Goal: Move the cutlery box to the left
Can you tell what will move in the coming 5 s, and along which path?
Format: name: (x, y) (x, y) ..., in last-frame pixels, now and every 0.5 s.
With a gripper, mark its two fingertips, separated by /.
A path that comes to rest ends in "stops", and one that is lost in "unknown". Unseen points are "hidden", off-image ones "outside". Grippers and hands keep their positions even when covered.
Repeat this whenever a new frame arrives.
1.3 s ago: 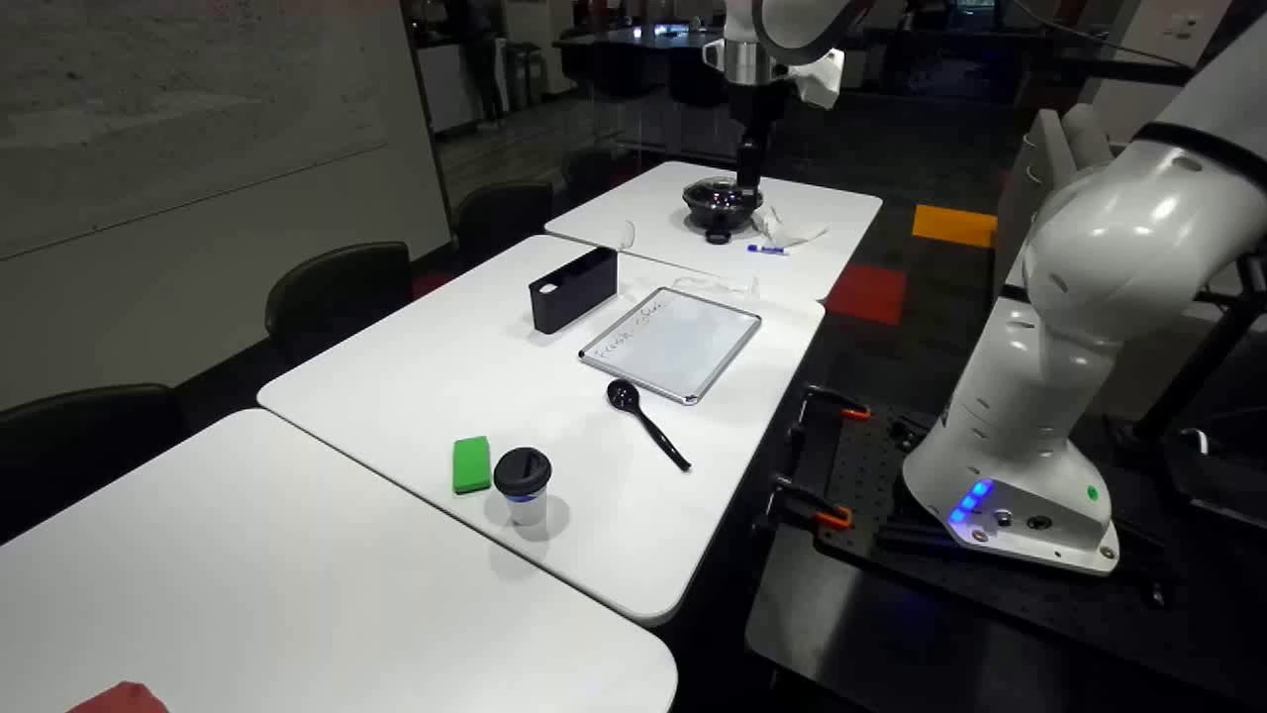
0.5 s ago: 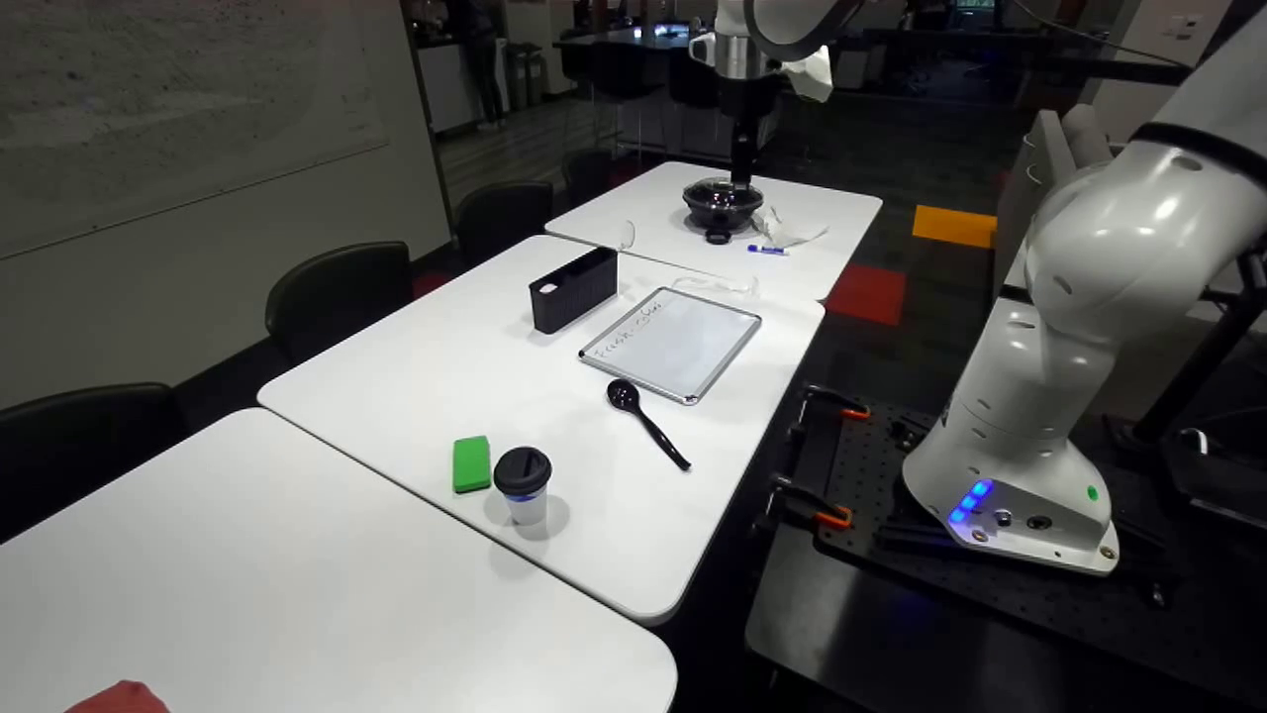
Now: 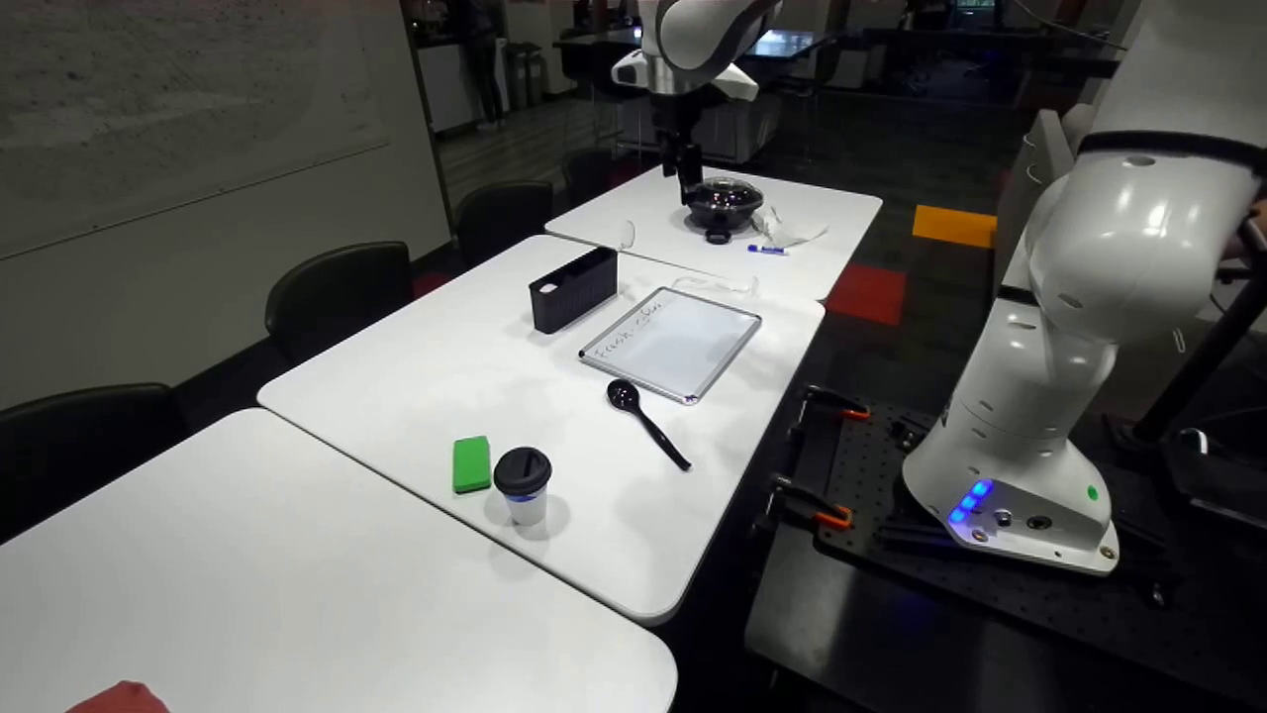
gripper: (668, 176)/(686, 201) (642, 191)/(666, 211) (633, 190)/(659, 211) (609, 220)/(637, 238) (600, 242)/(627, 259) (596, 244)/(623, 262) (587, 254)/(614, 272) (579, 263)/(605, 281) (580, 273)/(605, 289) (585, 282)/(597, 289) (589, 284)/(591, 285)

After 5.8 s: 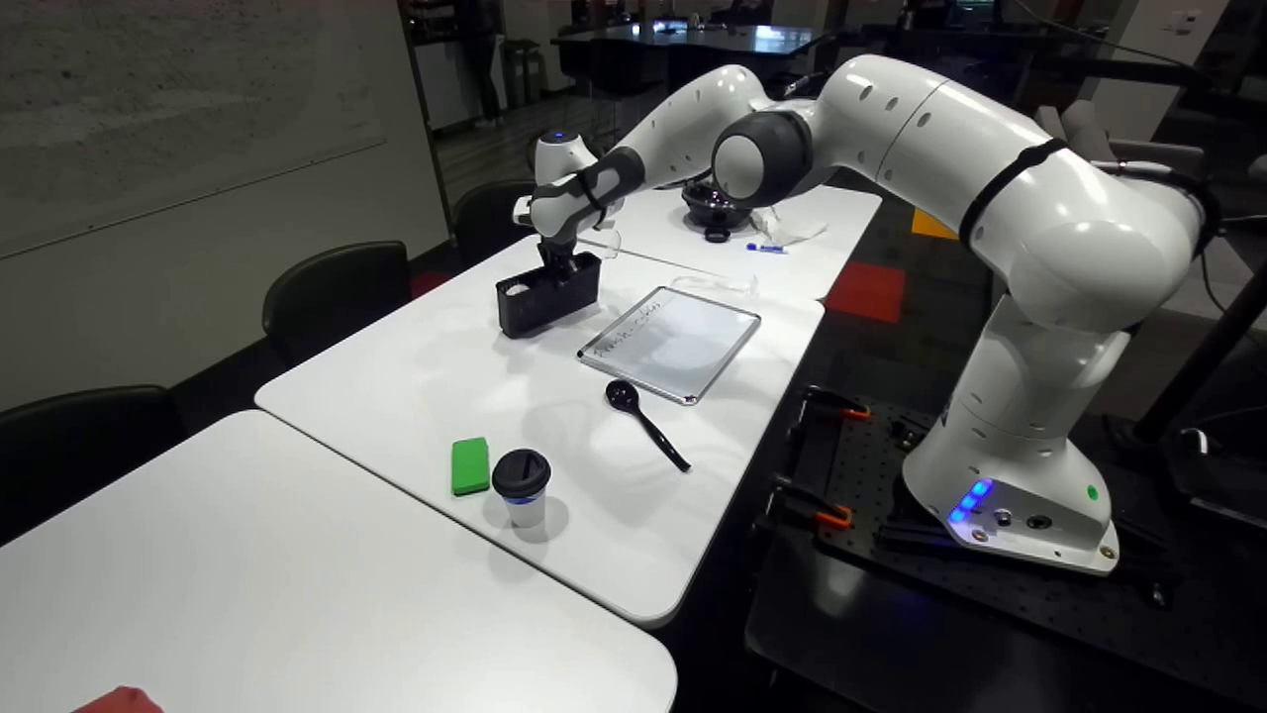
black cutlery box: (548, 295) (535, 293) (535, 291) (538, 296) (521, 297) (525, 296) (538, 296) (542, 301) (544, 308) (546, 319) (543, 339)
gripper: (559, 288)/(560, 289) (541, 283)/(542, 284) (546, 282)/(548, 283) (552, 284)/(553, 285) (528, 290)/(530, 291) (533, 291)/(534, 292) (545, 293)/(546, 295) (544, 296)/(544, 298) (541, 303)/(540, 305) (537, 310)/(536, 311) (531, 330)/(530, 331)

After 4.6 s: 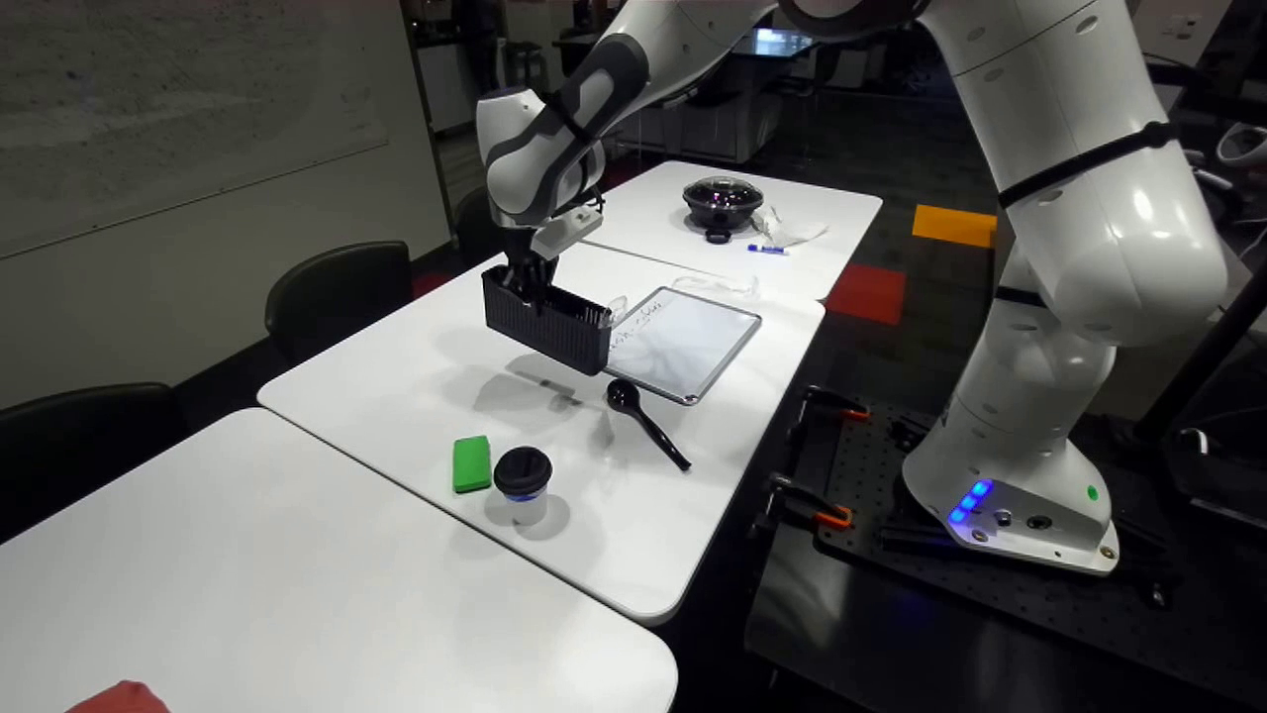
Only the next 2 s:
black cutlery box: (546, 321) (543, 343) (542, 352) (542, 360) (542, 366)
gripper: (536, 313)/(535, 314) (532, 335)/(530, 336) (533, 355)/(531, 356) (533, 358)/(528, 362) (528, 336)/(505, 355)

